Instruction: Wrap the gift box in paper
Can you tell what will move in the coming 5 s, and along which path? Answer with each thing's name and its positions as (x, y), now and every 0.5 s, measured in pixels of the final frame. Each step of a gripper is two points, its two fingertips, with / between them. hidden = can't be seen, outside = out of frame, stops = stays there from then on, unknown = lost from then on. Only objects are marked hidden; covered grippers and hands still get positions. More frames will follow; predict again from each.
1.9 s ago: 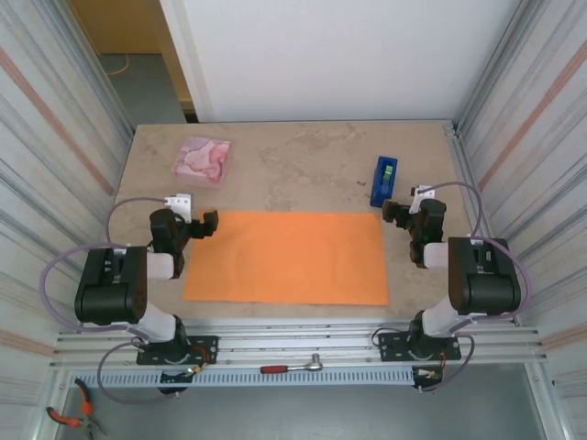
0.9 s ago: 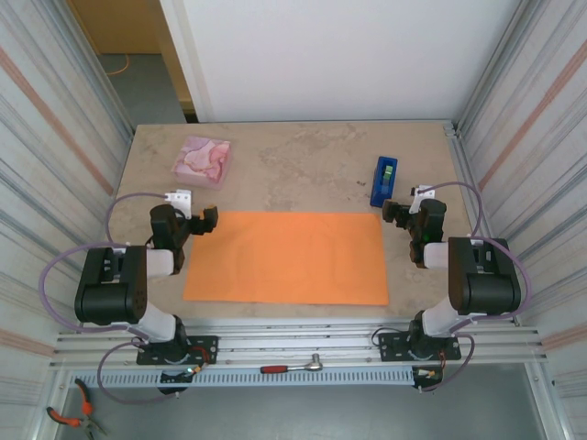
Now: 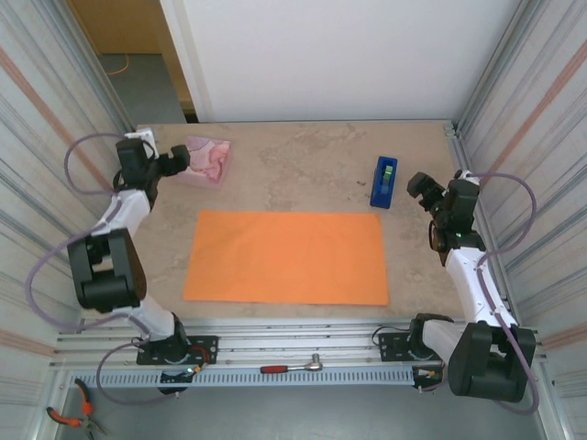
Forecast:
pink marbled gift box: (203, 162) (206, 163) (225, 163) (269, 163) (293, 164) (306, 166) (306, 166) (308, 166) (300, 175) (290, 217) (286, 239)
robot's left gripper: (152, 157)/(181, 150) (166, 148)/(190, 140) (207, 160)/(227, 152) (250, 166)/(270, 160) (258, 154)/(276, 143) (283, 154)/(298, 143) (277, 158)/(292, 151) (285, 167)/(295, 163) (279, 175)/(287, 172) (264, 215)/(274, 213) (261, 245)/(274, 243)
robot's right gripper: (420, 178)/(445, 197) (387, 188)/(410, 203) (364, 192)/(388, 206) (334, 169)/(355, 181) (332, 160)/(351, 173) (333, 159)/(350, 172) (323, 160)/(339, 172) (320, 165)/(329, 173) (314, 177)/(323, 183) (300, 217)/(310, 221) (293, 247)/(311, 251)

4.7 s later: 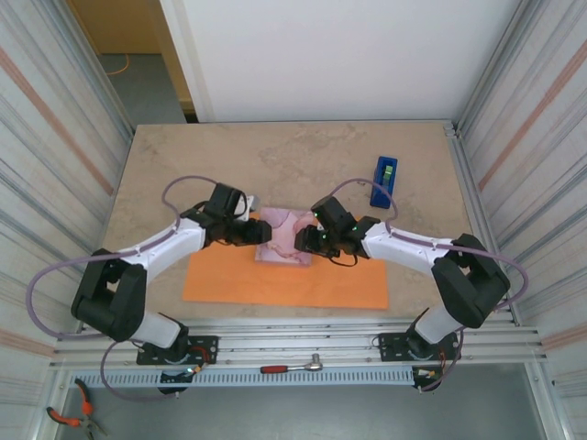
pink marbled gift box: (285, 236) (286, 240) (288, 243) (283, 234) (276, 221) (276, 217) (276, 216) (279, 215) (286, 217) (288, 229) (292, 227)
orange wrapping paper: (287, 259) (290, 262) (292, 264) (288, 254) (282, 239) stops
robot's left gripper: (262, 237)/(273, 236) (259, 245)/(276, 242) (238, 244)/(249, 238) (235, 244)/(245, 236) (224, 224)/(232, 216) (218, 206)/(231, 196) (245, 221)/(260, 213) (255, 223)/(265, 217) (262, 224)/(273, 219) (264, 235)/(277, 230) (266, 230)/(278, 225)
robot's right gripper: (297, 244)/(309, 247) (294, 240)/(316, 246) (329, 237)/(342, 243) (326, 243)/(333, 246) (318, 221)/(324, 224) (313, 205)/(328, 212) (293, 212)/(309, 219) (294, 214)/(302, 218) (302, 220)/(310, 224) (297, 232)/(314, 239) (305, 228)/(317, 234)

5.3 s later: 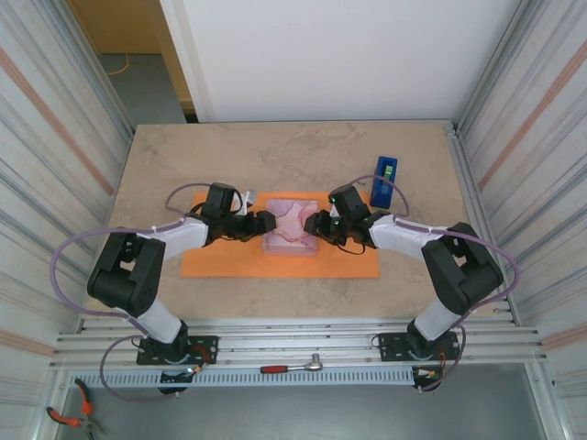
robot's left gripper: (266, 231)/(278, 226) (266, 231)/(278, 226) (264, 232)/(278, 227) (245, 224)/(266, 218) (233, 226)/(256, 218) (245, 234)/(266, 225) (259, 243)/(280, 237) (264, 244)/(285, 238) (254, 240)/(276, 234) (250, 237)/(272, 231) (248, 237)/(270, 230)
robot's right gripper: (306, 228)/(315, 233) (306, 227)/(316, 232) (303, 225)/(320, 233) (331, 215)/(352, 226) (364, 246)/(384, 260) (369, 259)/(386, 273) (368, 258)/(384, 272) (366, 258)/(381, 272) (364, 257)/(378, 269) (366, 256)/(382, 269) (355, 257)/(370, 267)

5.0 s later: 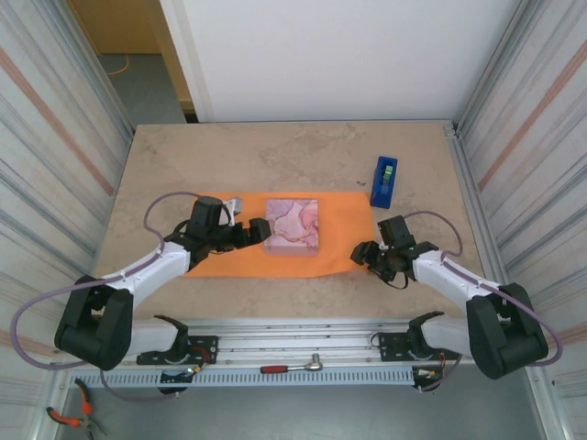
orange wrapping paper: (282, 234) (281, 233) (279, 233) (271, 232) (263, 231) (259, 231) (257, 232) (255, 231) stops
robot's left gripper: (248, 237)/(270, 230) (247, 236)/(268, 229) (246, 234)/(267, 227) (245, 234)/(266, 227) (257, 209)/(276, 202) (294, 200)/(313, 196) (309, 208)/(311, 208) (291, 204)/(291, 203) (287, 213)/(287, 213) (258, 206)/(275, 201) (258, 218)/(281, 214)
robot's right gripper: (355, 257)/(370, 267) (349, 240)/(364, 249) (356, 235)/(361, 238) (337, 227)/(337, 227) (324, 229)/(324, 230) (315, 233)/(315, 233) (309, 234)/(313, 234) (314, 217)/(327, 220) (296, 223)/(301, 224) (290, 226)/(293, 227) (289, 225)/(292, 226)

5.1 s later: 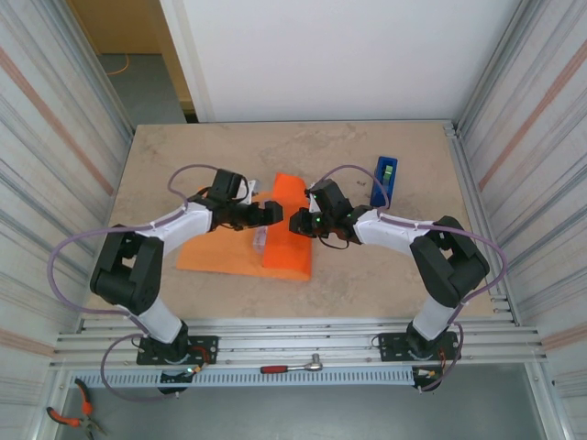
pink marbled gift box: (282, 227) (288, 228) (295, 229) stops
orange wrapping paper: (251, 229) (257, 230) (263, 231) stops
robot's left gripper: (259, 221)/(282, 217) (263, 227)/(278, 224) (276, 231)/(289, 227) (274, 229)/(286, 225) (273, 228)/(285, 223) (272, 228)/(285, 223) (262, 211)/(278, 203) (269, 220)/(286, 213) (270, 225)/(284, 219) stops
robot's right gripper: (289, 226)/(292, 226) (303, 211)/(312, 214) (321, 215)/(327, 217) (313, 213)/(318, 216) (310, 210)/(315, 212) (296, 220)/(300, 221) (297, 222)/(300, 223) (297, 222)/(299, 222) (305, 209)/(313, 212) (319, 206)/(320, 206) (315, 206)/(315, 206)

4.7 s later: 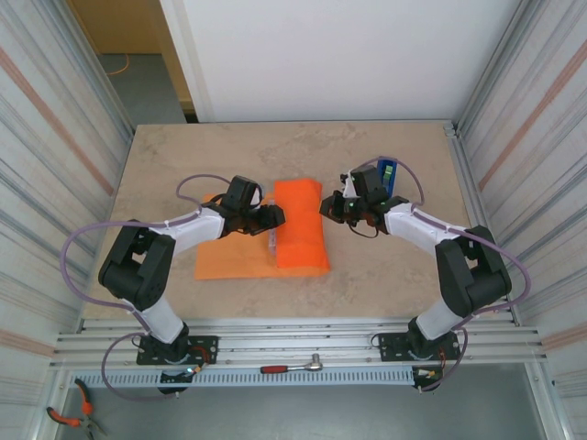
orange wrapping paper: (265, 231) (265, 231) (265, 230) (265, 230) (265, 230) (265, 230) (266, 229) (271, 227) (275, 224) (271, 224) (266, 225)
robot's left gripper: (270, 225)/(283, 220) (271, 224)/(283, 220) (273, 223)/(284, 219) (273, 223)/(284, 219) (252, 219)/(266, 213) (196, 257)/(213, 243) (196, 262)/(214, 249) (221, 240)/(240, 230) (220, 210)/(238, 201) (219, 213)/(235, 204) (211, 226)/(223, 217)
robot's right gripper: (320, 209)/(320, 210) (311, 200)/(311, 200) (301, 203)/(301, 203) (302, 208)/(302, 208) stops

